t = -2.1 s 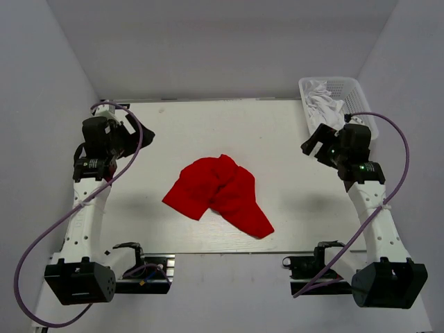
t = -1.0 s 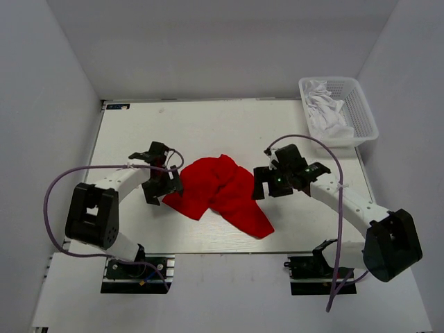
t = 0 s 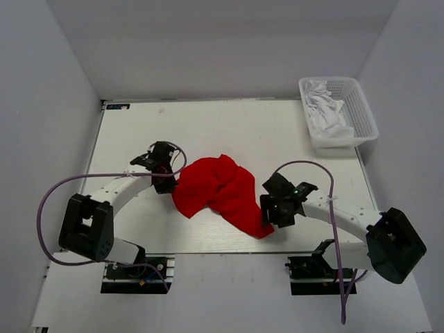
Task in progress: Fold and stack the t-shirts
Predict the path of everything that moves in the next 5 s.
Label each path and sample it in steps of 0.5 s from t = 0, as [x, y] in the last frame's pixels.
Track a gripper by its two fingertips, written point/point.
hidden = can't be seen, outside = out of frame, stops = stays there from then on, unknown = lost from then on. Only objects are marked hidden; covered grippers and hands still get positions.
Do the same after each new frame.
red t-shirt: [222, 194] [221, 178] [222, 162] [233, 155] [245, 148] [244, 153] [239, 156] [233, 150] [235, 141] [237, 141] [240, 141]
robot's left gripper: [172, 191]/[172, 191] [175, 179]/[175, 179] [145, 99]/[145, 99] [98, 71]/[98, 71] [54, 76]/[54, 76] [47, 95]/[47, 95] [92, 91]/[92, 91] [118, 92]/[118, 92] [139, 83]/[139, 83] [154, 90]/[154, 90] [145, 97]/[164, 89]
robot's right gripper: [263, 226]/[278, 226] [269, 223]/[269, 223] [306, 130]/[306, 130] [390, 92]/[390, 92] outside outside [392, 101]/[392, 101] [350, 94]/[350, 94] [347, 82]/[347, 82] [321, 78]/[321, 78] [307, 77]/[326, 79]

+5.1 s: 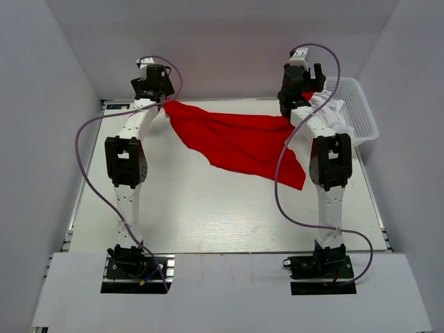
red t-shirt: [240, 142] [240, 142] [240, 142] [228, 155] [216, 167] [212, 170] [212, 170] [212, 170] [212, 170] [213, 167] [218, 160]
robot's left gripper: [145, 96]/[164, 89] [190, 112]/[210, 108] [209, 142]/[228, 138] [200, 144]/[219, 140] [162, 159]/[181, 153] [152, 150]/[173, 139] [141, 186]/[160, 171] [139, 186]/[159, 171] [143, 182]/[163, 169] [168, 173]/[187, 162] [170, 172]/[189, 164]
robot's right gripper: [306, 77]/[325, 78] [281, 113]/[303, 115] [272, 166]/[292, 167] [254, 186]/[273, 185] [231, 245]/[243, 233] [205, 211]/[220, 196] [202, 198]/[215, 186] [207, 201]/[215, 195] [212, 194]/[212, 194] [219, 131]/[219, 131] [256, 100]/[256, 100]

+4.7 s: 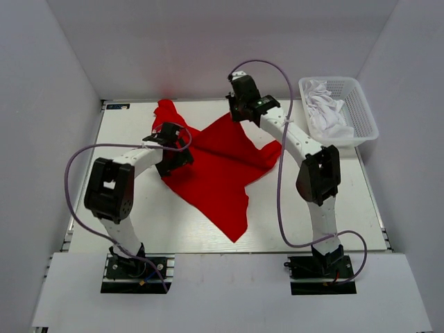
red t-shirt: [214, 165] [220, 156] [225, 156] [225, 156] [225, 156] [221, 174] [221, 176] [221, 176] [218, 162] [216, 153] [216, 153]
robot's left gripper: [171, 174]/[190, 164] [166, 172]/[186, 166] [162, 169]/[182, 165] [169, 149]/[189, 143] [162, 169]/[183, 161] [155, 164]/[177, 155] [166, 150]/[187, 144] [169, 149]/[188, 145] [168, 124]/[186, 122] [168, 119]/[186, 117] [150, 190]/[170, 177]
robot's right gripper: [235, 116]/[235, 116] [267, 85]/[267, 85] [266, 75]/[286, 71] [253, 113]/[272, 110] [239, 169]/[256, 168] [211, 213]/[228, 207] [233, 174]/[254, 171] [258, 155]/[277, 156] [259, 127]/[276, 129] [260, 117]/[277, 115] [266, 160]/[286, 164]

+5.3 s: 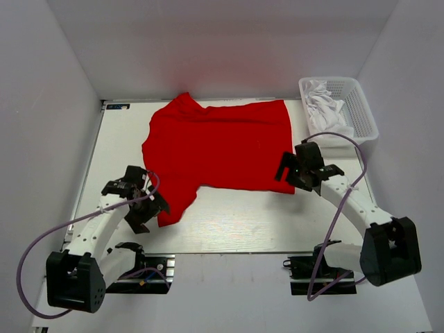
red t-shirt: [216, 153] [216, 153] [216, 153] [217, 153] [219, 152] [221, 154] [223, 161] [226, 148] [226, 144] stops
robot's left gripper: [150, 230]/[168, 214] [155, 231]/[167, 219] [164, 218]/[164, 218] [162, 210]/[162, 210] [158, 194]/[158, 194] [153, 207]/[153, 207] [163, 184]/[163, 184] [169, 138]/[169, 138] [171, 123]/[171, 123] [176, 119]/[176, 119] [169, 113]/[186, 104]
robot's right gripper: [276, 177]/[296, 184] [277, 177]/[297, 185] [280, 185]/[300, 193] [277, 183]/[293, 188] [288, 188]/[288, 188] [294, 200]/[294, 200] [291, 199]/[291, 199] [290, 167]/[290, 167] [294, 162]/[294, 162] [295, 165]/[295, 165] [288, 151]/[307, 159]

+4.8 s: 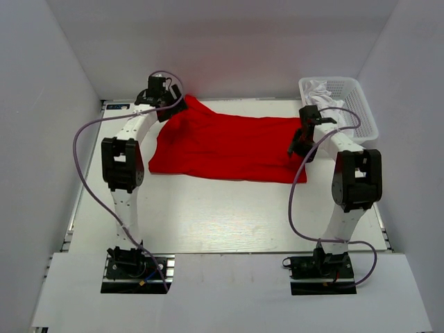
red t-shirt: [226, 144] [226, 144] [226, 144] [225, 144] [224, 154] [224, 167] stops
robot's left gripper: [171, 116]/[186, 108] [164, 133]/[183, 125] [169, 160]/[185, 150] [165, 163]/[182, 153] [154, 187]/[171, 175] [146, 212]/[164, 196] [164, 166]/[182, 155] [173, 174]/[187, 167] [184, 173]/[184, 173] [192, 157]/[192, 157] [193, 147]/[211, 141]
robot's right gripper: [291, 157]/[302, 162] [278, 157]/[297, 163] [268, 160]/[287, 165] [278, 142]/[296, 148] [269, 171]/[286, 178] [272, 200]/[291, 207] [273, 181]/[292, 187] [272, 185]/[291, 191] [274, 185]/[293, 191] stops

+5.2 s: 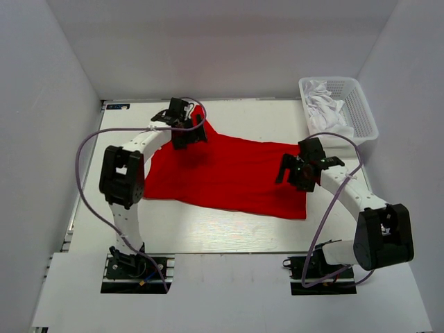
red t-shirt: [225, 169] [224, 171] [221, 176] [211, 191] stops
robot's left gripper: [188, 147]/[206, 141] [166, 177]/[185, 169] [155, 196]/[174, 185] [149, 200]/[168, 186] [146, 135]/[164, 126] [155, 137]/[164, 134] [160, 135]/[160, 135] [161, 129]/[161, 129] [159, 136]/[159, 136] [162, 135]/[162, 135] [163, 137]/[163, 137]
robot's right gripper: [276, 182]/[296, 188] [275, 187]/[294, 193] [275, 196]/[294, 201] [270, 191]/[289, 195] [262, 141]/[281, 145] [263, 134]/[281, 137] [263, 138]/[281, 141] [268, 141]/[272, 141] [271, 146]/[271, 146] [267, 139]/[282, 140] [274, 143]/[274, 143]

